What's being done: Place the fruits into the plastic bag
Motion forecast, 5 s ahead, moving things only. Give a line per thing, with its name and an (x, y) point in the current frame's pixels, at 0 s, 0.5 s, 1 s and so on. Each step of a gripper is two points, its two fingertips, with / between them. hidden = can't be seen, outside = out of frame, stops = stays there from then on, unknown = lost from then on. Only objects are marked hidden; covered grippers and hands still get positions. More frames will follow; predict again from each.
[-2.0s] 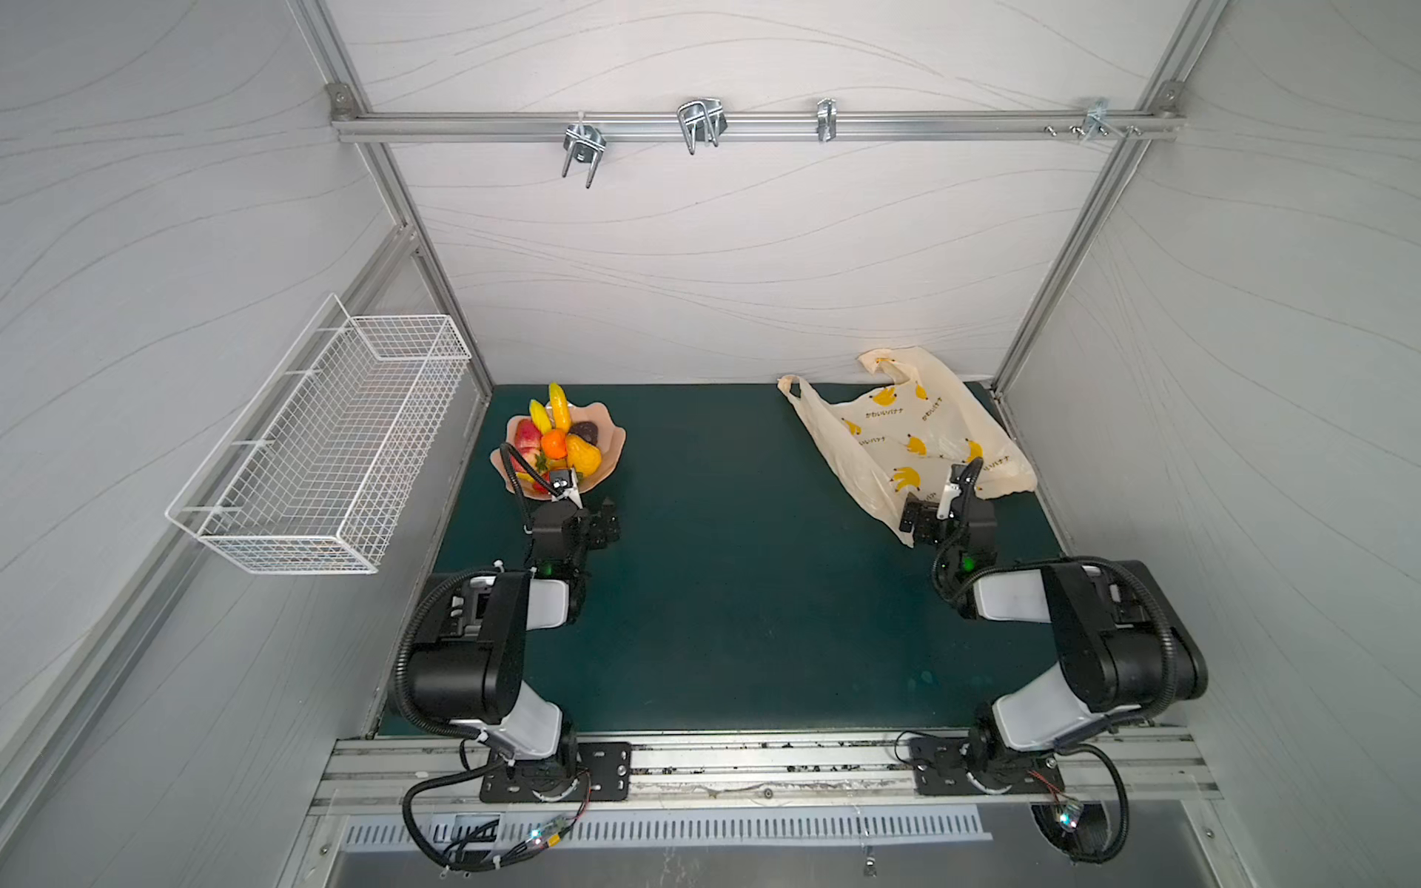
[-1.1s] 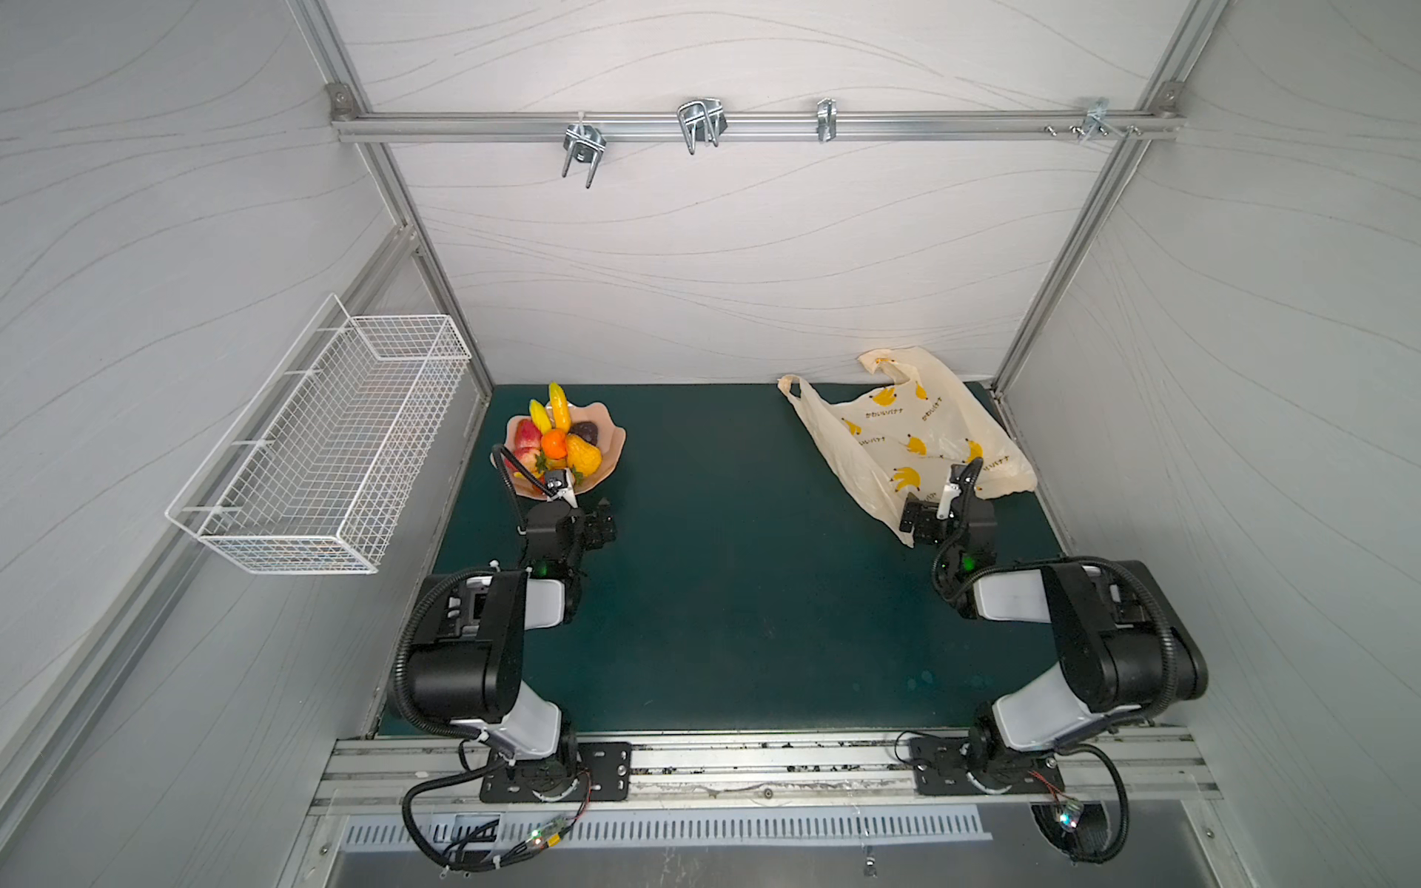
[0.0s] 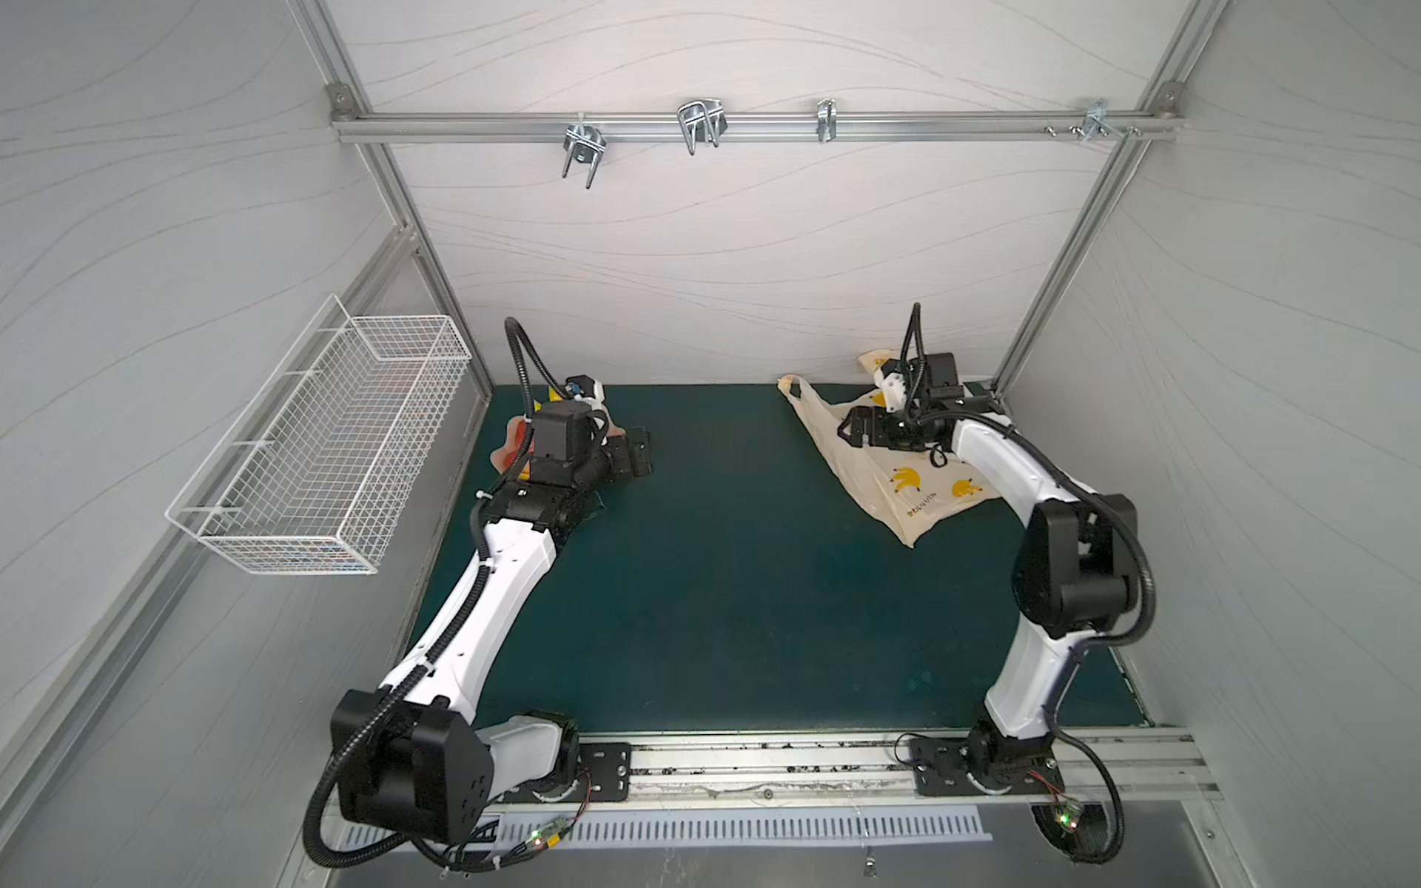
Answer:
cream plastic bag with banana print: (910, 444) (909, 445) (903, 451) (885, 480) (858, 532) (867, 544) (881, 546) stops
robot's left gripper: (591, 440)/(646, 435) (611, 488)/(667, 482) (602, 482)/(658, 470) (600, 472)/(653, 455) (603, 448)/(650, 429) (658, 523)/(698, 508) (658, 522)/(699, 508) (645, 477)/(690, 469) (637, 484)/(683, 478) (633, 499)/(679, 493) (632, 502)/(678, 496)
robot's right gripper: (839, 431)/(881, 433) (814, 435)/(849, 431) (824, 454)/(825, 454) (809, 500)/(809, 500) (812, 589)/(812, 589) (856, 623)/(856, 623) (875, 600)/(891, 548) (842, 486)/(889, 485) (798, 555)/(837, 555) (807, 564)/(838, 561) (827, 565)/(829, 565)

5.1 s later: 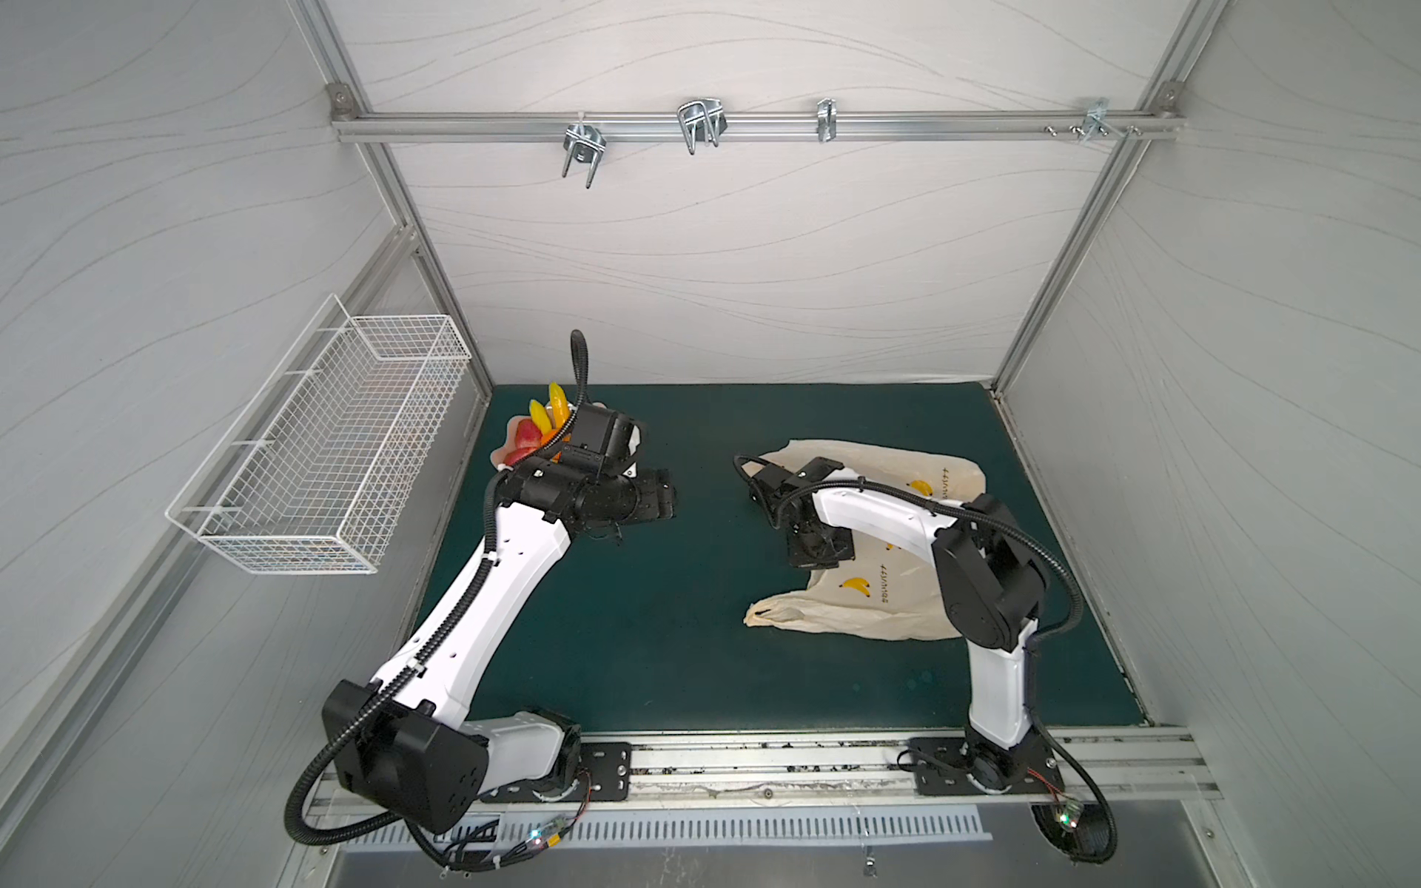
cream plastic bag with banana print: (888, 546) (886, 539) (873, 539) (867, 539) (866, 541) (864, 544) (860, 549) stops
robot's left gripper: (632, 502)/(677, 497) (635, 511)/(680, 505) (677, 524)/(716, 516) (703, 527)/(739, 517) (736, 511)/(768, 493) (778, 510)/(803, 482) (795, 494)/(804, 481) (800, 482)/(800, 482) stops
robot's right gripper: (829, 564)/(829, 564) (833, 545)/(833, 545) (837, 528)/(837, 528) (841, 522)/(841, 522) (839, 525)/(839, 525) (832, 531)/(832, 531) (826, 538)/(826, 538) (819, 533)/(831, 535) (793, 540)/(835, 547) (787, 569)/(832, 580) (789, 561)/(820, 568)

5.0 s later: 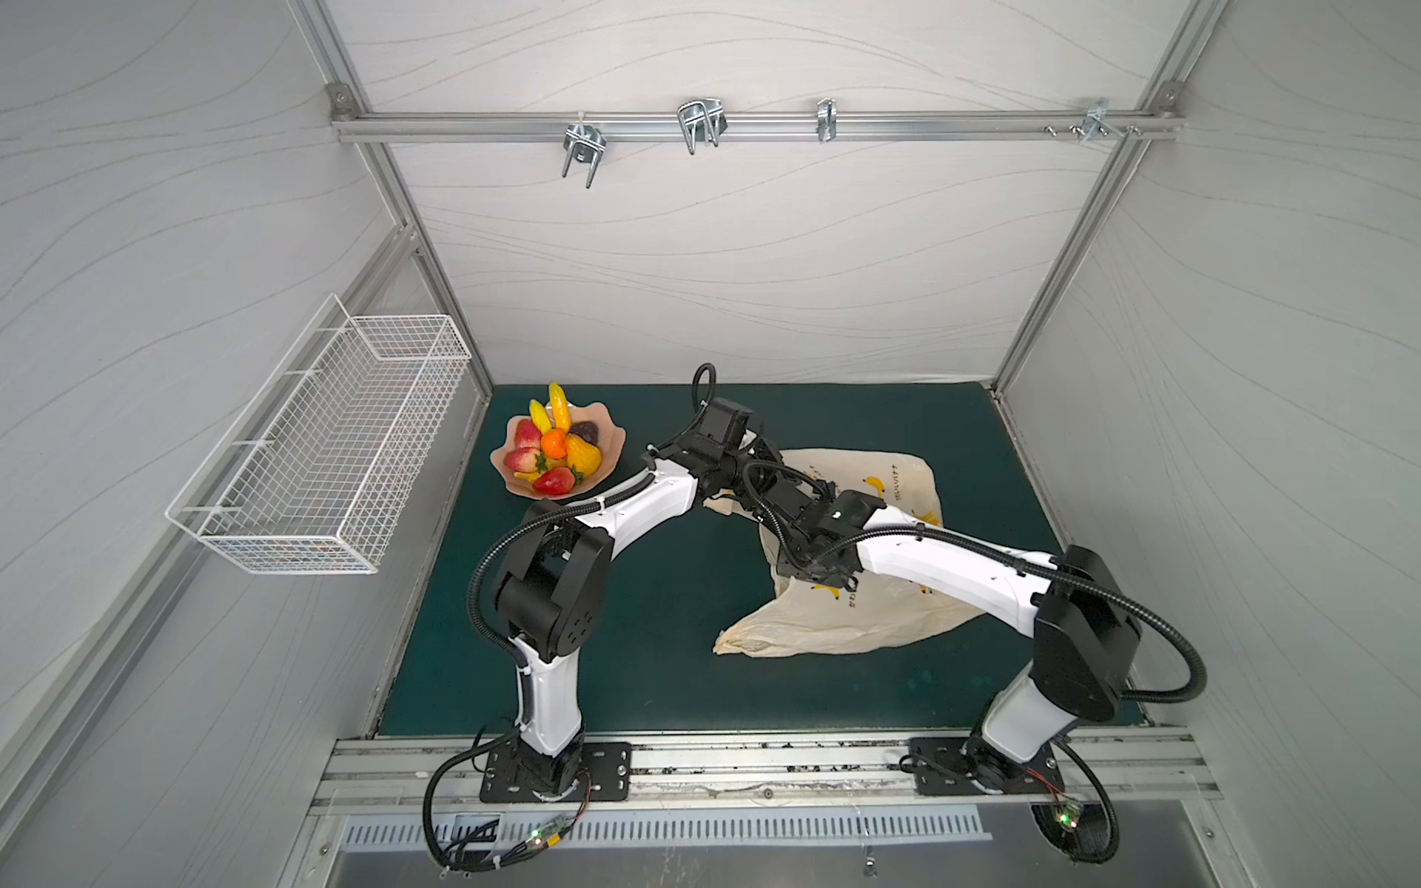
cream plastic bag with banana print: (855, 557) (853, 550) (848, 544) (846, 540) (841, 539) (836, 537) stops
robot's left gripper: (803, 481)/(803, 481) (801, 484)/(801, 484) (779, 484)/(797, 469) (735, 482)/(771, 462) (622, 491)/(652, 462) (586, 505)/(608, 476) (577, 525)/(591, 494) (559, 508)/(565, 479) (559, 510)/(562, 482) (561, 497)/(562, 480) (564, 492)/(565, 488)
robot's right gripper: (789, 561)/(820, 568) (820, 563)/(820, 563) (830, 543)/(830, 543) (840, 533)/(840, 533) (835, 530)/(835, 530) (824, 529)/(824, 529) stops

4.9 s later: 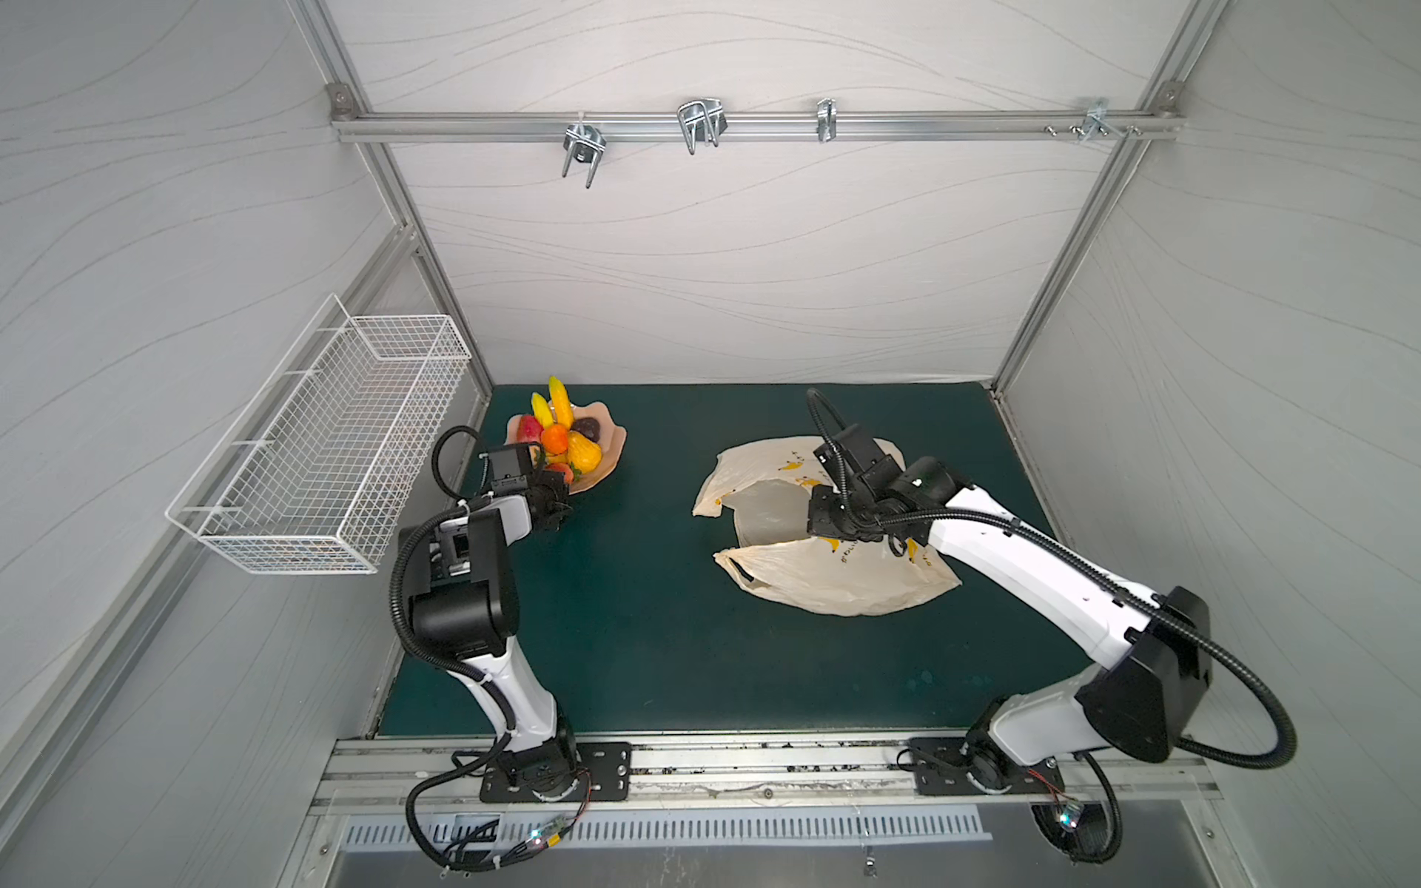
pink scalloped bowl: (559, 448) (579, 451) (606, 468) (633, 491) (635, 504) (636, 516) stops
yellow pear-shaped fruit: (584, 453) (604, 464) (627, 484) (653, 509) (654, 522) (655, 534) stops
dark purple fruit: (586, 428) (617, 440) (644, 460) (671, 487) (673, 499) (674, 512) stops
yellow bananas: (553, 406) (597, 408) (628, 425) (660, 449) (660, 461) (661, 472) stops
small orange: (555, 437) (584, 442) (611, 459) (637, 482) (637, 494) (637, 506) (637, 513) hidden hidden hidden hidden
red strawberry: (557, 473) (571, 477) (592, 496) (615, 518) (614, 531) (613, 545) stops
red apple with green leaf: hidden (551, 448) (575, 463) (602, 477) hidden hidden hidden hidden hidden (602, 517) (602, 517)
red mango-like fruit: (528, 431) (566, 424) (595, 439) (626, 460) (625, 472) (624, 484) (624, 491) hidden hidden hidden hidden
robot's left gripper: (564, 493)/(564, 487) (570, 494)/(570, 494) (592, 509)/(592, 509) (612, 547)/(612, 547) (611, 578)/(615, 568) (604, 598)/(621, 561) (593, 534)/(631, 504) (620, 531)/(658, 524) (634, 525)/(664, 523) (643, 530)/(666, 530) (646, 526)/(662, 527)

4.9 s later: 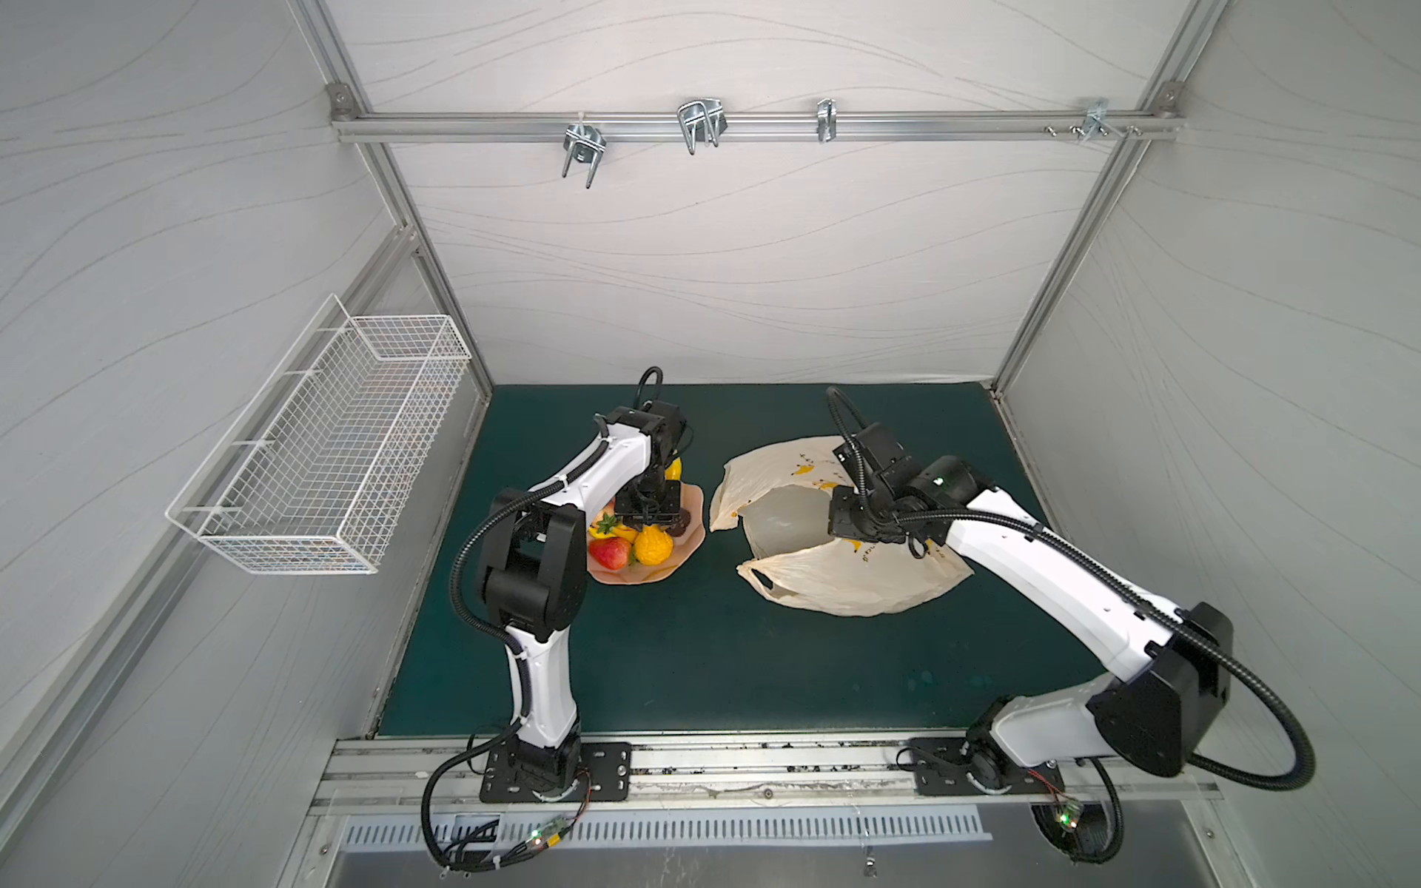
yellow pear-shaped fruit: (653, 544) (651, 544) (657, 526) (686, 518) (712, 513) (732, 526) (752, 538) (772, 548) (789, 542) (805, 538) (817, 517)
robot's left gripper: (645, 527)/(664, 527) (649, 526)/(659, 526) (653, 508)/(661, 508) (672, 488)/(679, 486) (698, 503)/(703, 500) (724, 517)/(727, 513) (744, 541)/(747, 537) (756, 544)/(759, 541) (775, 535)/(778, 531) (791, 536)/(794, 532) (810, 525)/(813, 522)

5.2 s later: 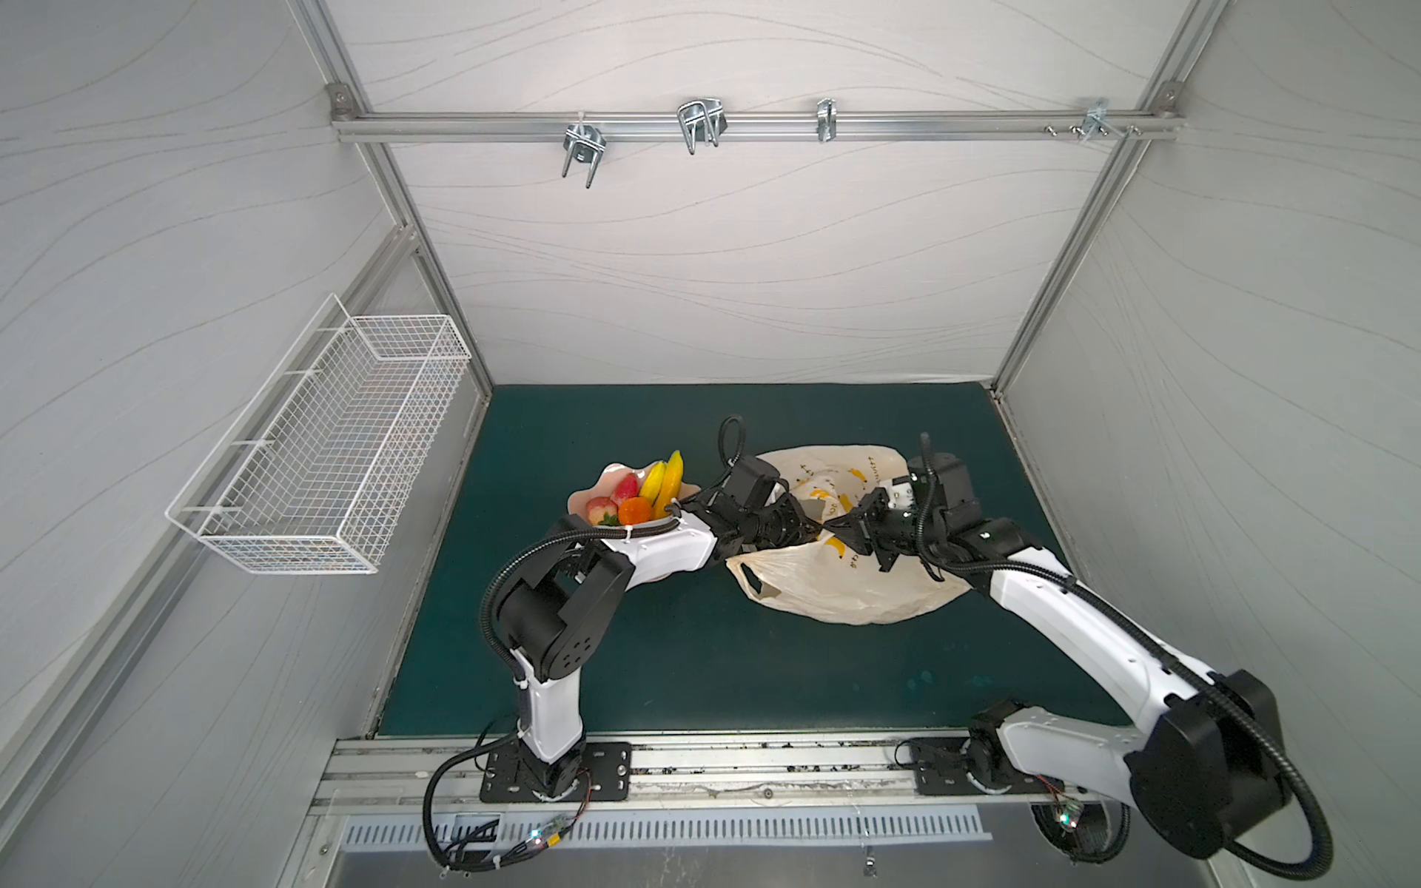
robot's left gripper: (819, 533)/(822, 531) (807, 550)/(831, 531) (780, 542)/(813, 525) (711, 536)/(751, 526) (633, 522)/(690, 513) (633, 525)/(683, 518) (639, 532)/(685, 525) (644, 540)/(685, 532) (646, 544)/(681, 538) (650, 542)/(676, 538) (652, 517)/(677, 512)

